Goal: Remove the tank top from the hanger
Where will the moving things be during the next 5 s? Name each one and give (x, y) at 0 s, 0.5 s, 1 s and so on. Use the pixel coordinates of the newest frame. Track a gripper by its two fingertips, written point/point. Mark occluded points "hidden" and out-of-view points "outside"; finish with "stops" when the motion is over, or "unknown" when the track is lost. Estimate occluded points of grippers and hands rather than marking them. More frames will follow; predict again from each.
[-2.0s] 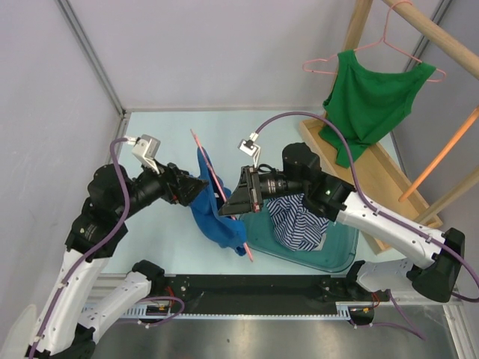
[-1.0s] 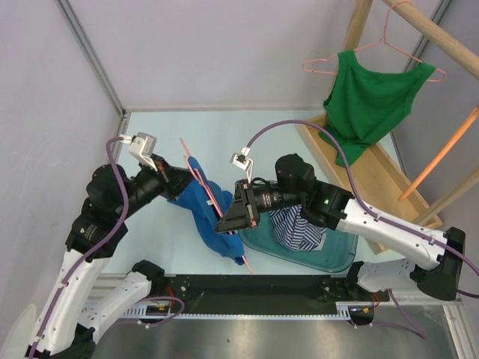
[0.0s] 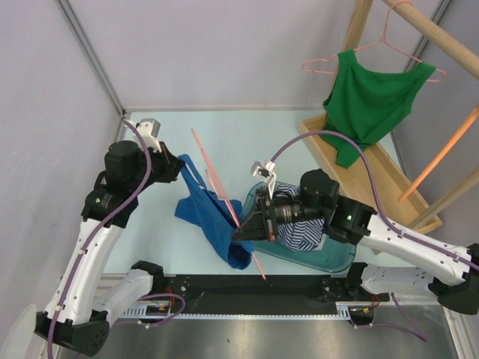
pink wire hanger: (225, 199) (203, 140) (218, 117) (236, 160) (222, 175) (212, 186) (204, 188) (201, 189) (200, 187) (214, 172) (262, 144)
robot's left gripper: (182, 161)/(182, 161) (184, 173)/(184, 173) (183, 162)/(183, 162) (185, 167)/(201, 176) (216, 177)/(220, 190) (218, 178)/(219, 183) (217, 182)/(217, 182) (215, 183)/(215, 183) (214, 182)/(214, 182) (207, 175)/(213, 184) (190, 184)/(201, 194)
robot's right gripper: (231, 236)/(231, 236) (190, 162)/(190, 162) (211, 150)/(211, 150) (227, 186)/(227, 186) (216, 202)/(216, 202) (208, 217)/(208, 217) (216, 234)/(222, 226) (214, 252)/(218, 245) (213, 262)/(215, 259) (213, 253)/(213, 253) (230, 183)/(230, 183)

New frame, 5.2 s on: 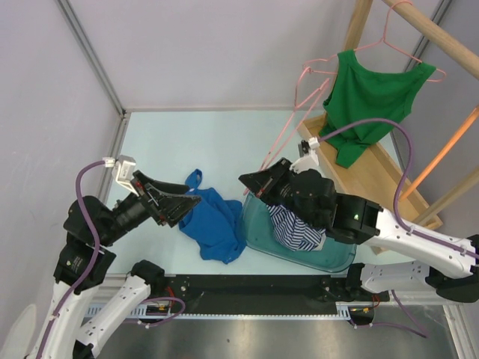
blue tank top: (213, 221) (213, 221) (213, 221) (213, 221) (213, 221) (213, 221) (213, 221) (213, 222) (214, 219) (232, 197) (266, 205)
pink wire hanger: (292, 128) (360, 101) (411, 85) (428, 93) (433, 106) (435, 110) stops
robot's left gripper: (189, 186)/(200, 195) (190, 187)/(200, 196) (189, 189)/(199, 198) (189, 190)/(200, 199) (191, 192)/(202, 201) (190, 193)/(204, 200) (186, 208)/(206, 202) (190, 229)/(212, 219) (202, 217)/(203, 217) (220, 164)/(220, 164) (272, 203)/(272, 203)
robot's right gripper: (242, 177)/(242, 177) (286, 136)/(286, 136) (333, 99)/(333, 99) (345, 106)/(345, 106) (343, 108)/(346, 131) (348, 136)/(365, 158) (365, 139)/(391, 149) (343, 158)/(367, 157) (336, 168)/(358, 165) (346, 172)/(367, 169) (348, 173)/(369, 169)

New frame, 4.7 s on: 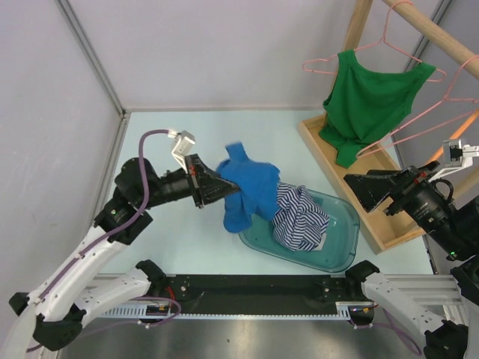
blue tank top: (249, 188) (279, 219) (285, 226) (283, 224) stops
robot's left gripper: (240, 185)/(240, 185) (286, 211)/(286, 211) (297, 205)/(297, 205) (259, 216)/(271, 222) (271, 234)/(275, 239) (275, 236)/(283, 242) (246, 214)/(254, 224) (219, 221)/(227, 231) (220, 222)/(230, 232) (223, 220)/(234, 230) (223, 219)/(234, 229)
robot's right gripper: (346, 172)/(368, 169) (349, 174)/(370, 171) (349, 176)/(370, 173) (345, 178)/(366, 176) (339, 177)/(361, 175) (350, 164)/(372, 163) (321, 89)/(351, 100) (327, 54)/(352, 68) (353, 42)/(375, 61) (355, 41)/(368, 53) (354, 48)/(356, 50)

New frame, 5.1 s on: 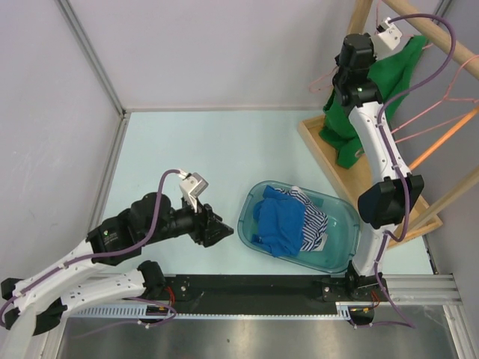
green tank top: (365, 103) (352, 108) (337, 119) (220, 139) (201, 208) (216, 211) (220, 216) (224, 215) (225, 225) (221, 227) (220, 232)
pink wire hanger: (373, 54) (364, 55) (326, 77) (222, 114) (219, 179) (245, 192) (252, 205) (270, 218) (246, 196) (217, 162) (209, 165)
robot's left gripper: (222, 219)/(233, 229) (221, 218)/(232, 228) (209, 207)/(221, 215) (164, 186)/(176, 189) (153, 180)/(167, 181) (188, 173)/(202, 176) (199, 166)/(209, 168) (182, 151)/(182, 151) (199, 177)/(199, 177) (198, 195)/(206, 198) (193, 170)/(205, 177)
robot's right gripper: (354, 49)/(356, 51) (356, 51)/(357, 51) (313, 81)/(314, 81) (212, 117)/(212, 117) (220, 187)/(220, 187) (252, 208)/(251, 207) (258, 220)/(258, 219) (278, 238)/(278, 238) (259, 220)/(259, 219) (213, 170)/(214, 170) (206, 180)/(206, 180)

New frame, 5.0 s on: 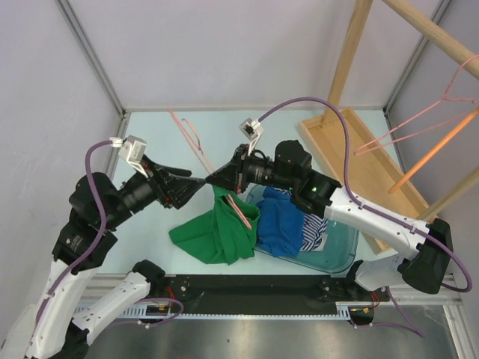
pink wire hanger: (437, 113) (436, 111) (437, 113) (435, 110) (436, 112) (435, 111) (437, 112) (436, 111) (436, 112) (435, 110) (430, 101)
pink wire hanger: (209, 165) (207, 166) (191, 138) (187, 145) (195, 150) (200, 154) (191, 155) (199, 140) (265, 88) (350, 60) (378, 64)
robot's left gripper: (192, 171)/(205, 179) (206, 161)/(210, 162) (195, 144)/(195, 144) (189, 151)/(189, 151) (186, 155)/(186, 155) (187, 156)/(187, 156) (178, 158)/(178, 158) (165, 160)/(179, 164) (139, 177)/(157, 182) (148, 183)/(165, 187) (149, 186)/(166, 191)
robot's right gripper: (206, 179)/(207, 178) (203, 191)/(203, 190) (206, 185)/(219, 176) (208, 211)/(214, 199) (207, 238)/(213, 227) (198, 232)/(207, 219) (176, 230)/(186, 223) (180, 218)/(180, 218) (221, 138)/(221, 138) (281, 63)/(281, 63) (325, 33)/(325, 33)

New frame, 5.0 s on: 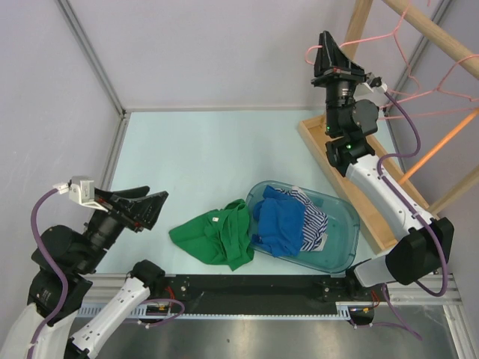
pink wire hanger: (430, 101) (429, 100) (435, 110) (431, 106) (432, 106) (434, 108) (433, 107) (434, 108) (432, 106) stops
green tank top: (217, 236) (217, 236) (217, 236) (217, 236) (217, 236) (217, 236) (215, 238) (209, 229) (245, 226) (284, 224) (306, 223)
pink wire hanger: (379, 64) (368, 74) (378, 69) (384, 69) (388, 71) (391, 72) (388, 70) (390, 72) (387, 71) stops
robot's left gripper: (149, 186)/(166, 191) (150, 188)/(167, 192) (155, 190)/(172, 194) (158, 192)/(175, 196) (144, 197)/(159, 199) (124, 199)/(138, 200) (122, 200)/(137, 200) (121, 200)/(136, 199) (144, 191)/(160, 191) (148, 189)/(163, 190) (158, 195)/(173, 197)
robot's right gripper: (323, 34)/(323, 34) (325, 39)/(325, 39) (318, 50)/(292, 70) (295, 79)/(300, 104) (206, 191)/(231, 176) (215, 251)/(226, 228) (215, 239)/(216, 238) (211, 215)/(211, 215) (304, 211)/(304, 211) (329, 181)/(329, 181) (326, 222)/(326, 222)

